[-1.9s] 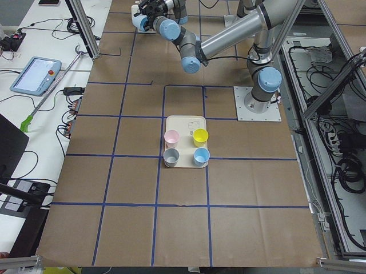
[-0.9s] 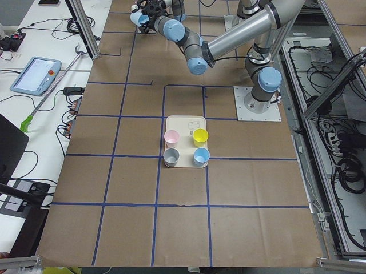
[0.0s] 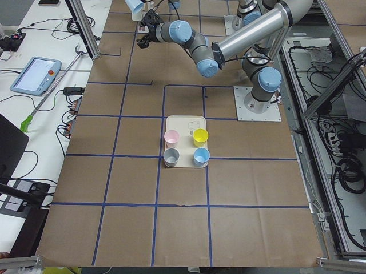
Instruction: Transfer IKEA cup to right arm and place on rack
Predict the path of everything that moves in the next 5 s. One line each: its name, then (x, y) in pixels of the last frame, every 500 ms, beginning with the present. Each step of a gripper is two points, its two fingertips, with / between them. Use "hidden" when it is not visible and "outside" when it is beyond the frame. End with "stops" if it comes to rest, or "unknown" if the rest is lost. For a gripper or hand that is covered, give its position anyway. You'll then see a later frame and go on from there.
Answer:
robot's left gripper: (138, 42)/(148, 29) (138, 56)/(144, 42) (148, 55)/(151, 43) (165, 54)/(166, 43) (174, 51)/(175, 39) stops
robot's right gripper: outside/(130, 3) outside outside outside outside outside outside outside stops

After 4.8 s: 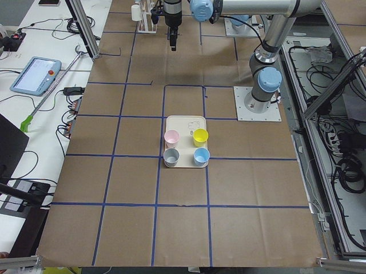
robot's right gripper: outside outside outside outside outside outside outside outside outside outside (185, 0)/outside

